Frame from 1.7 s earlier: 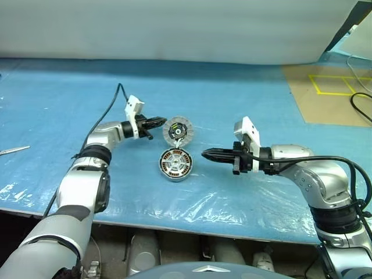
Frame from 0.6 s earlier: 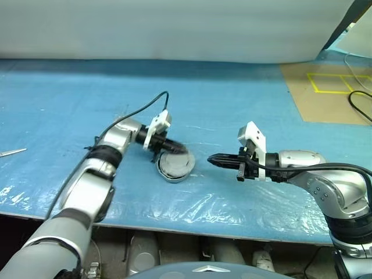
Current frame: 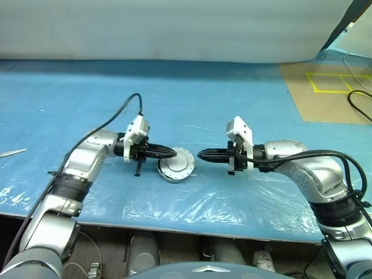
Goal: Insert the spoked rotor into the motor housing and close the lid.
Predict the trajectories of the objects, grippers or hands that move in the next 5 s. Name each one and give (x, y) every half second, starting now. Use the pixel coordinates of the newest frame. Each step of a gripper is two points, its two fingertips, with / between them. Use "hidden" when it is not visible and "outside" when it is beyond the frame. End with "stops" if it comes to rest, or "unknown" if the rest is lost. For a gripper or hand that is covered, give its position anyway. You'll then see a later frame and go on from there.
round silver motor lid: (177, 163) (177, 162) (176, 162) (175, 162) (174, 161) (171, 161) stops
left gripper: (177, 153)/(176, 155) (161, 160)/(160, 162) (151, 165)/(150, 167) (151, 166)/(149, 169) (150, 164)/(149, 166) (149, 162)/(148, 164) (149, 162)/(148, 164) (150, 161)/(148, 163) (150, 159)/(149, 162) (152, 159)/(151, 162) (157, 158)/(156, 161)
right gripper: (198, 154)/(198, 156) (186, 149)/(183, 164) (177, 146)/(174, 170) (175, 148)/(173, 171) (173, 150)/(172, 170) (171, 149)/(169, 169) stops

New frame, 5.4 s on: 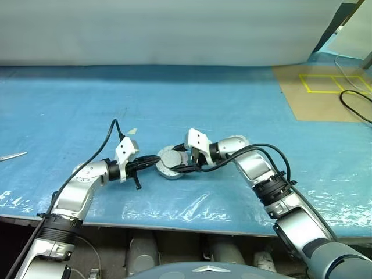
round silver motor lid: (172, 160) (174, 161) (177, 161) (176, 161) (176, 160) (174, 159) (171, 157) (174, 147) (169, 124) (167, 116) (166, 118)
motor housing with spoked rotor: (172, 163) (174, 163) (177, 164) (176, 164) (176, 163) (175, 161) (172, 159) (174, 149) (169, 126) (167, 117) (166, 119)
left gripper: (161, 158)/(160, 160) (163, 159)/(162, 162) (165, 159)/(164, 162) (164, 160)/(163, 162) (164, 159)/(163, 162) (164, 158)/(163, 161) (159, 148)/(158, 151) (140, 137)/(139, 140) (138, 127)/(138, 132) (145, 127)/(149, 133) (158, 118)/(159, 125)
right gripper: (171, 149)/(169, 169) (176, 143)/(171, 165) (192, 134)/(185, 145) (191, 161)/(191, 160) (184, 163)/(182, 160) (187, 159)/(184, 154) (184, 156)/(182, 152) (188, 147)/(186, 142) (185, 125)/(184, 120) (185, 118)/(183, 112) (184, 119)/(181, 113)

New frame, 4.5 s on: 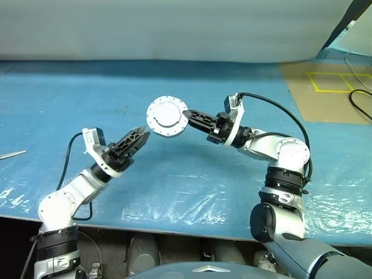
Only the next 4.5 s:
round silver motor lid: (167, 116) (166, 118) (166, 119) (168, 119) (167, 118) (151, 109) (113, 109) (99, 123) (93, 121) (87, 121)
motor housing with spoked rotor: (167, 117) (166, 119) (166, 120) (168, 121) (167, 119) (151, 110) (114, 111) (100, 125) (94, 123) (88, 124)
left gripper: (145, 127)/(149, 133) (158, 118)/(159, 125) (168, 111)/(167, 119) (169, 113)/(169, 119) (168, 112)/(168, 118) (151, 102)/(151, 109) (115, 103)/(116, 109) (103, 117)/(104, 124) (92, 120)/(91, 129) (52, 133)/(53, 141)
right gripper: (185, 118)/(183, 112) (184, 119)/(181, 113) (183, 120)/(181, 114) (185, 120)/(182, 114) (184, 120)/(182, 113) (184, 121)/(182, 113) (193, 119)/(190, 114) (210, 119)/(207, 115) (201, 126)/(199, 122) (197, 129)/(195, 126)

